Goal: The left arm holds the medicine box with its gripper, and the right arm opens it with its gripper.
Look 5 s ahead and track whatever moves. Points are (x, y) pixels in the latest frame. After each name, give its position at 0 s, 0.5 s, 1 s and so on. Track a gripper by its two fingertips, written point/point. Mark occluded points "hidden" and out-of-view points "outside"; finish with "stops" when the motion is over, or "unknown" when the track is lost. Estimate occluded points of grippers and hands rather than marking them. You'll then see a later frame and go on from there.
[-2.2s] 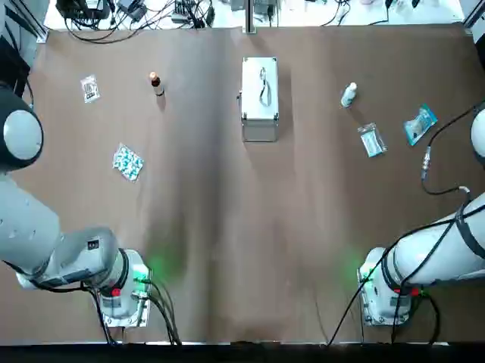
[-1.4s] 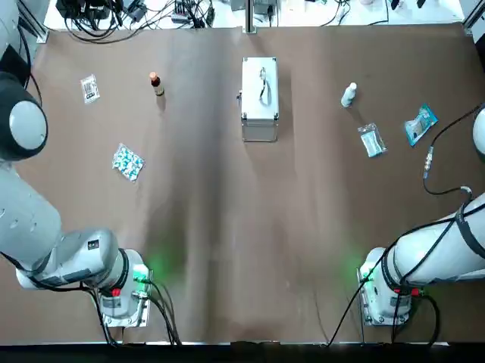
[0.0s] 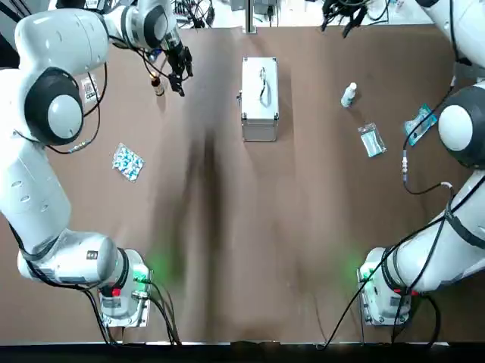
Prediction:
left gripper: (183, 95)/(191, 76) (200, 103)/(206, 83) (218, 111)/(221, 91) (226, 111)/(228, 91) (235, 113)/(236, 93) (237, 110)/(237, 96) (238, 107)/(239, 98) (239, 103)/(240, 100) stops
right gripper: (322, 31)/(344, 38) (293, 46)/(314, 56) (264, 61)/(283, 74) (259, 69)/(278, 81) (255, 78)/(271, 86) (255, 79)/(271, 87) (256, 81)/(271, 88) (256, 78)/(270, 85) (256, 78)/(268, 84) stops

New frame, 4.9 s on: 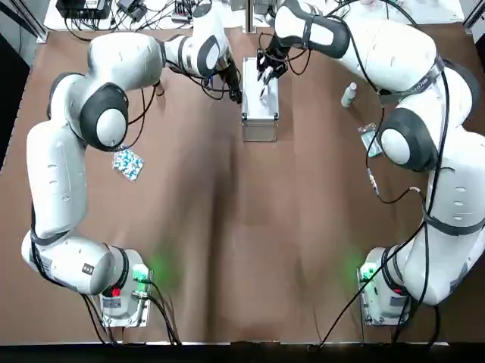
silver medicine box: (260, 99) (260, 99) (260, 99) (260, 99) (261, 97) (262, 95) (264, 93) (265, 92) stops
right gripper: (258, 80)/(266, 84) (259, 82)/(264, 84) (260, 82)/(263, 84) (261, 82)/(264, 84) (264, 79)/(267, 81) (271, 74)/(274, 76) (279, 71)/(282, 73) (286, 70)/(289, 73) (291, 72)/(294, 74) (295, 73)/(298, 75) (295, 70)/(304, 79)

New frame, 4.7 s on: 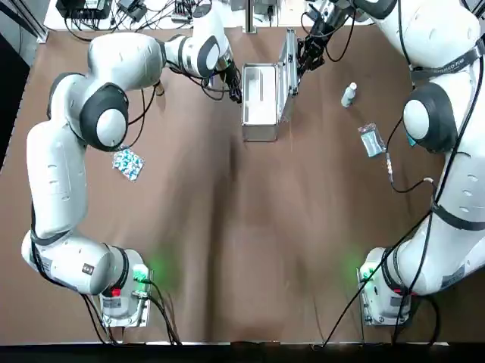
left gripper: (239, 103)/(240, 100) (239, 103)/(240, 100) (239, 103)/(240, 100) (239, 103)/(240, 100) (239, 109)/(240, 98) (238, 110)/(239, 92) (223, 100)/(226, 79) (185, 79)/(195, 60) (137, 52)/(156, 37) (98, 29)/(124, 17) (87, 22)/(115, 11)
right gripper: (297, 73)/(300, 76) (294, 68)/(307, 81) (302, 60)/(319, 75) (325, 48)/(341, 63) (362, 29)/(382, 38) (397, 12)/(421, 17) (409, 6)/(435, 10) (410, 6)/(436, 10) (409, 9)/(435, 12) stops

